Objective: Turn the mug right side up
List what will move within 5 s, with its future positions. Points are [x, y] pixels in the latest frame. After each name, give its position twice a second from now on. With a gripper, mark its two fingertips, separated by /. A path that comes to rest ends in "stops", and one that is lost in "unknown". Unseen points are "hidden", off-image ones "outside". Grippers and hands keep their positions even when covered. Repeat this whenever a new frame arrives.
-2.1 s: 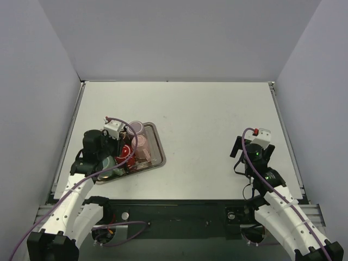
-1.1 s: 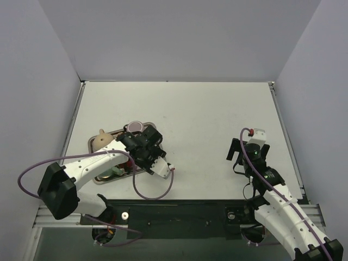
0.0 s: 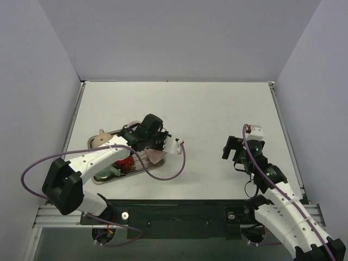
pink mug: [154, 153] [164, 145] [165, 145] [170, 142] hidden [252, 152] stops
robot's left gripper: [160, 138]/[159, 141] [162, 131]/[163, 133] [167, 134]/[168, 136] [165, 125]/[172, 136] [150, 117]/[158, 133] [134, 147]/[133, 162] [126, 162]/[121, 174] [125, 161]/[120, 169] [138, 150]/[133, 159] [134, 156]/[128, 166] [134, 159]/[133, 161]
robot's right gripper: [224, 149]/[242, 151] [174, 159]/[190, 151] [161, 152]/[171, 146] [173, 146]/[174, 145] [241, 140]/[242, 141] [245, 149]/[246, 149] [241, 145]/[253, 149] [235, 144]/[247, 148] [232, 144]/[245, 148] [231, 144]/[244, 148] [232, 143]/[246, 146]

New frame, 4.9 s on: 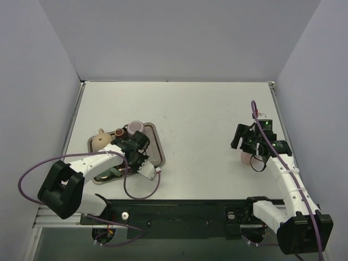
red mug: hidden hidden [154, 141] [163, 141] [216, 142] [227, 147] stops
green mug: [103, 167] [103, 167] [103, 167] [103, 167] [103, 167] [103, 167] hidden [103, 167] [121, 162] [149, 154] [164, 150]
robot's left gripper: [132, 159]/[132, 160] [143, 146]/[143, 149] [160, 126]/[161, 128] [168, 125]/[168, 128] [142, 126]/[149, 145] [122, 157]/[120, 176] [119, 162]/[113, 179] [116, 170]/[115, 173] [136, 149]/[136, 154] [159, 136]/[161, 140] [165, 131]/[166, 136]
robot's right gripper: [232, 144]/[245, 148] [221, 147]/[236, 147] [177, 157]/[188, 148] [161, 149]/[161, 149] [207, 141]/[207, 141] [219, 151]/[219, 151] [213, 150]/[224, 150] [214, 146]/[228, 145] [204, 151]/[220, 147] [167, 160]/[177, 149] [154, 163]/[154, 162]

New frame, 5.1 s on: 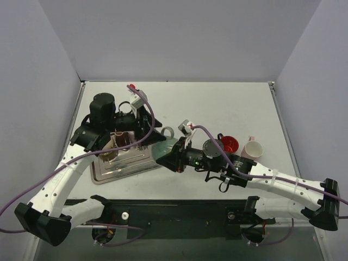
green mug: [165, 150] [195, 143] [202, 143] stops
lilac mug: [136, 132] [136, 132] [136, 132] [136, 132] [138, 134] [143, 140] [147, 145] [147, 145] [147, 148] [147, 153] [146, 155]
robot's left gripper: [162, 125]/[166, 137] [127, 115]/[141, 130] [115, 119]/[130, 131] [117, 119]/[133, 127] [123, 121]/[140, 124] [134, 122]/[149, 128] [143, 125]/[156, 134] [133, 126]/[149, 125] [133, 135]/[148, 133] [142, 141]/[144, 141] [144, 138]/[144, 138]
robot's right gripper: [158, 160]/[158, 160] [190, 146]/[191, 146] [190, 148]/[190, 148] [186, 144]/[198, 143] [191, 139]/[209, 136] [203, 148]/[222, 145] [204, 150]/[223, 146] [205, 154]/[223, 150] [206, 156]/[225, 153] stops

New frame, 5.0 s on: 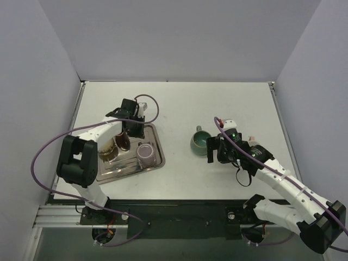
lilac mug: [146, 155] [146, 155] [145, 156] [138, 159] [137, 159] [137, 159] [137, 160] [136, 158] [133, 155] stops
robot's left gripper: [144, 137]/[144, 137] [141, 135]/[150, 137] [138, 142]/[150, 146] [143, 151]/[144, 151] [150, 151]/[150, 151] [135, 138]/[146, 147] [128, 151]/[140, 162] [126, 143]/[134, 158] [135, 131]/[141, 145] [136, 140]/[144, 149] [145, 153]/[152, 161]
robot's right gripper: [208, 155]/[226, 152] [208, 156]/[227, 153] [208, 158]/[227, 155] [209, 159]/[227, 156] stops

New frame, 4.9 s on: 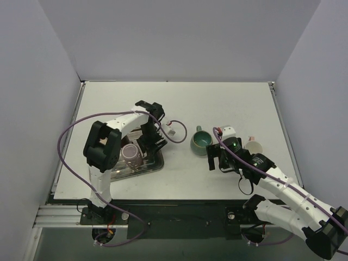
lilac mug: [132, 156] [132, 156] [132, 156] [137, 155] [146, 150] [147, 148] [147, 148] [147, 150] [145, 153] [142, 151] [147, 138]
robot's left gripper: [144, 153]/[151, 161] [135, 142]/[144, 152] [112, 138]/[120, 143] [114, 155]/[120, 160] [137, 153]/[141, 160] [129, 134]/[136, 148] [132, 127]/[145, 132] [135, 141]/[149, 140] [145, 147]/[148, 147] [151, 143]/[153, 143] [159, 126]/[160, 126]
robot's right gripper: [209, 161]/[227, 156] [209, 162]/[226, 157] [208, 162]/[226, 157] [208, 161]/[226, 156] [204, 160]/[221, 155] [200, 162]/[219, 157] [194, 163]/[213, 157] [196, 165]/[215, 159] [201, 166]/[221, 161] [200, 165]/[220, 159] [161, 157]/[177, 150]

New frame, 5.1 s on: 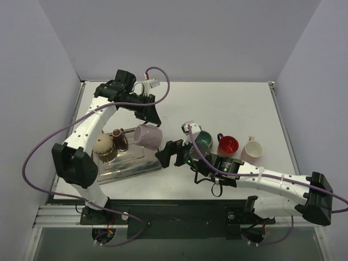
lilac mug: [147, 136] [153, 137] [164, 137] [177, 142] [181, 146] stops
small brown mug: [120, 140] [120, 140] [120, 140] [120, 140] [120, 140] [121, 140] [124, 137] [144, 120] [159, 122] [164, 124] [166, 123]
robot's left gripper: [160, 123]/[161, 123] [166, 122]/[168, 122] [152, 114]/[164, 121] [114, 113]/[130, 119] [110, 128]/[125, 135] [114, 135]/[125, 140] [118, 134]/[127, 139] [136, 118]/[144, 121] [152, 120]/[156, 125] [157, 124]/[160, 129] [159, 124]/[161, 130]
robot's right gripper: [156, 155]/[173, 149] [146, 148]/[157, 142] [156, 143]/[156, 143] [168, 148]/[168, 148] [169, 151]/[176, 148] [167, 149]/[178, 145] [170, 149]/[182, 145] [160, 150]/[173, 145] [155, 138]/[165, 133] [163, 133]/[173, 128] [162, 130]/[164, 128]

